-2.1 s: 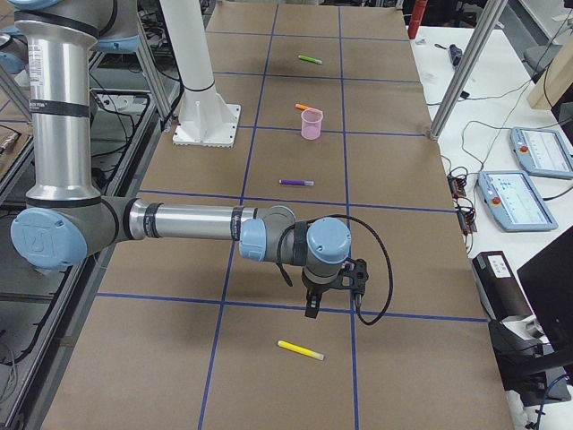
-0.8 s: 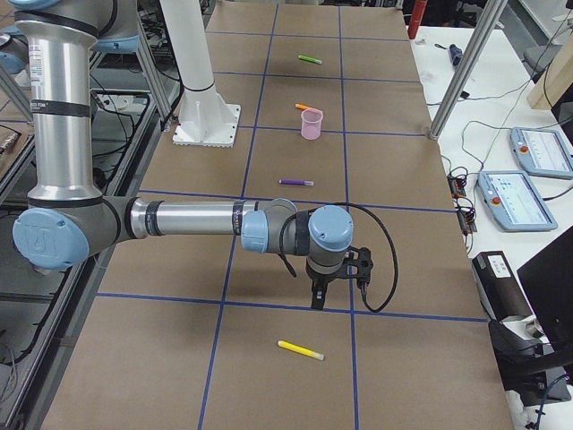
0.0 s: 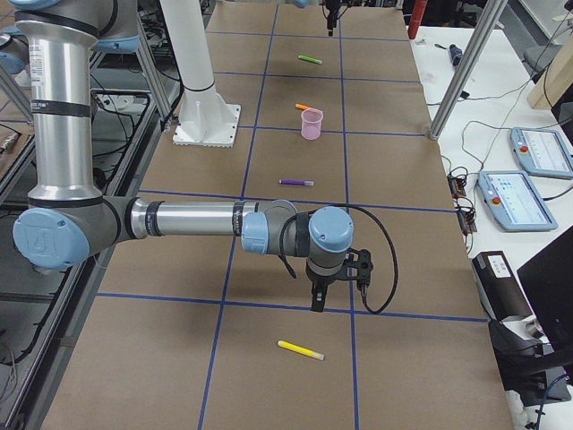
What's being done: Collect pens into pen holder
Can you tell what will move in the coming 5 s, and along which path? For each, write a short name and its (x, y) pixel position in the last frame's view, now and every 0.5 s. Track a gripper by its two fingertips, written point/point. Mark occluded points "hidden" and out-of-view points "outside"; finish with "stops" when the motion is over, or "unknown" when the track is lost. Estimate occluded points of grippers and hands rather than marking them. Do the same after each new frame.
green pen: (310, 59) (310, 59) (310, 59) (310, 59) (310, 59) (310, 59) (310, 59) (310, 59) (312, 57) (315, 55) (326, 54)
robot's left gripper: (333, 29)/(330, 37) (324, 45)/(320, 53) (318, 50)/(314, 59) (316, 54)/(312, 62) (315, 56)/(312, 64) (315, 57)/(311, 64) (314, 58)/(312, 65) (314, 60)/(312, 65) (313, 61)/(313, 63) (319, 57)/(318, 59) (335, 54)/(335, 55)
robot's right gripper: (320, 271)/(317, 304) (318, 273)/(315, 305) (318, 273)/(314, 305) (318, 273)/(314, 305) (319, 272)/(316, 304) (321, 271)/(317, 303) (321, 271)/(317, 303) (321, 271)/(317, 303) (321, 271)/(318, 303) (323, 270)/(320, 302) (317, 295)/(314, 328)

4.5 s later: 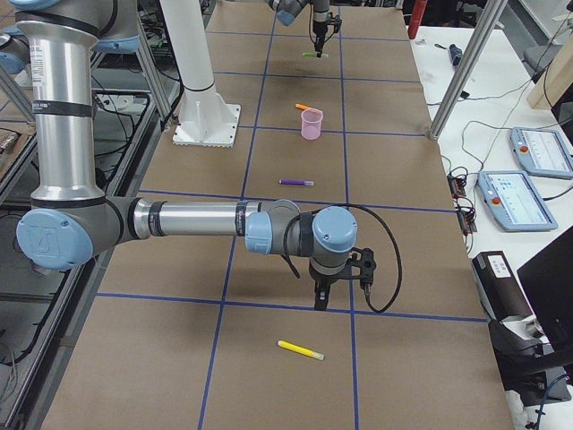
green pen: (315, 55) (326, 54) (337, 53) (341, 53) stops
robot's left gripper: (319, 57)/(318, 58) (336, 54)/(335, 55) (344, 54)/(343, 55) stops
robot's right gripper: (323, 270)/(320, 302) (317, 297)/(314, 330) (315, 323)/(310, 356) (310, 326)/(305, 359) (313, 332)/(306, 364) (310, 338)/(304, 365) (308, 339)/(304, 366) (307, 342)/(303, 366) (305, 344)/(301, 366) (303, 349)/(300, 364) (302, 351)/(300, 362)

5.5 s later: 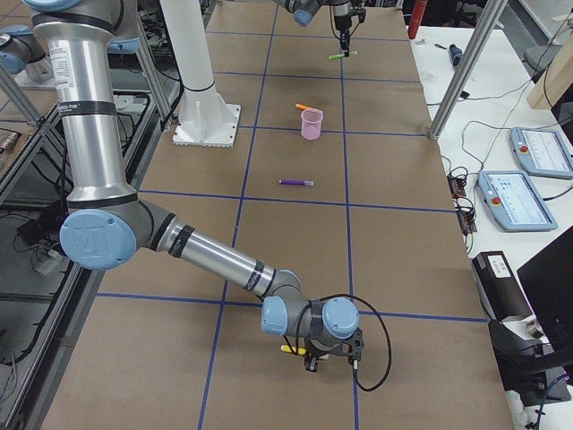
green pen: (342, 55) (351, 49) (351, 52) (332, 75) (326, 91) (324, 99) hidden hidden hidden hidden hidden
yellow pen: (304, 352) (323, 332) (339, 313) (348, 296) (350, 291) (353, 285) (357, 276) (361, 268) (365, 247) (369, 207) (373, 167)
robot's left gripper: (347, 56)/(347, 58) (359, 52)/(359, 53) (362, 47)/(361, 47) (339, 74)/(337, 75) (328, 93)/(327, 94) (330, 101)/(328, 102) (324, 108)/(323, 109) (322, 106)/(316, 109) (329, 97)/(322, 101) (333, 87)/(328, 93) (326, 86)/(322, 93)
robot's right gripper: (307, 349)/(306, 355) (326, 329)/(326, 335) (341, 309)/(342, 315) (351, 292)/(351, 298) (353, 287)/(353, 292) (353, 286)/(354, 292) (354, 285)/(354, 291) (357, 277)/(358, 283) (371, 241)/(373, 247) (379, 193)/(381, 198) (380, 159)/(383, 163)

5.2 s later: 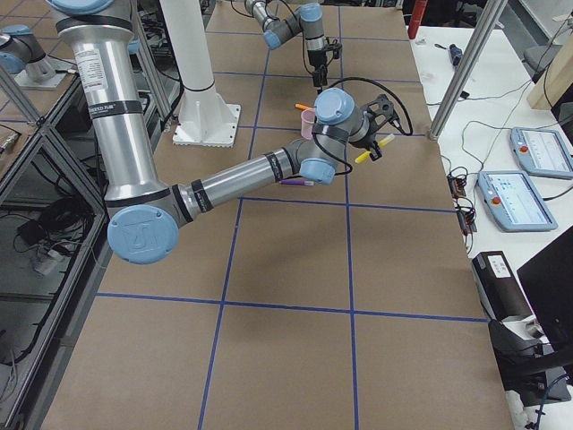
yellow pen: (374, 149) (358, 131) (347, 119) (343, 116) stops
robot's left gripper: (325, 87)/(321, 96) (322, 94)/(317, 104) (318, 101)/(313, 110) (316, 105)/(312, 114) (315, 107)/(311, 114) (314, 109)/(311, 115) stops
robot's right gripper: (376, 146)/(378, 150) (359, 127)/(362, 131) (346, 114)/(349, 118) (344, 110)/(347, 113) stops

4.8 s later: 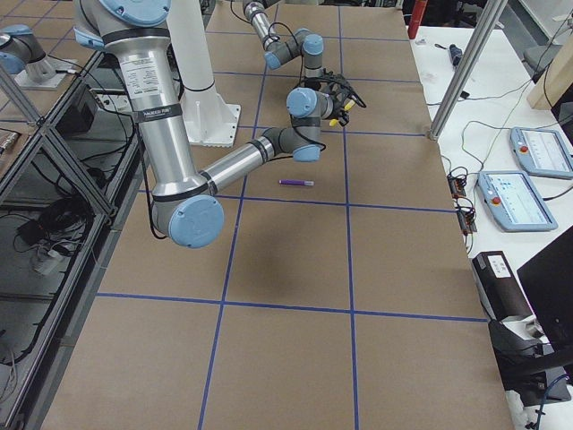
yellow pen: (342, 113) (342, 111) (341, 109) (336, 103) (331, 98) (326, 96) (320, 103) hidden hidden hidden hidden
robot's left gripper: (313, 111)/(311, 114) (313, 112)/(312, 114) (324, 99)/(323, 101) (340, 73)/(338, 74) (345, 63)/(344, 64) (346, 63)/(345, 64) (346, 64)/(344, 65) (345, 64)/(344, 65) (349, 60)/(347, 61) (355, 52)/(353, 53) (343, 68)/(341, 68)
robot's right gripper: (343, 109)/(346, 112) (344, 109)/(346, 112) (344, 103)/(346, 106) (337, 90)/(340, 94) (331, 86)/(334, 89) (325, 93)/(328, 96) (320, 101)/(322, 103) (314, 101)/(320, 107) (311, 93)/(322, 110) (323, 97)/(330, 115) (332, 118)/(334, 137)

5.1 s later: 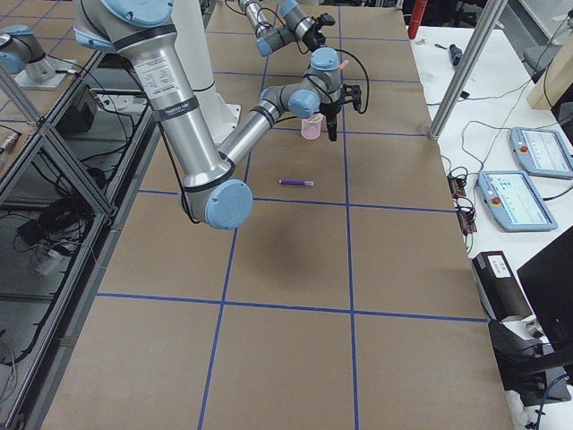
robot's left gripper: (341, 72)/(339, 72) (335, 90)/(334, 90) (330, 98)/(328, 99) (323, 105)/(321, 105) (322, 108)/(318, 108) (326, 102)/(316, 102) (340, 88)/(332, 90) (350, 71)/(347, 74) (357, 59)/(356, 62) stops
robot's right gripper: (332, 122)/(333, 140) (331, 129)/(330, 147) (331, 129)/(330, 148) (331, 129)/(329, 148) (331, 129)/(329, 148) (330, 131)/(329, 150) (330, 137)/(328, 155) (322, 152)/(320, 170) (313, 163)/(311, 180) (307, 171)/(305, 186) (304, 176)/(302, 188)

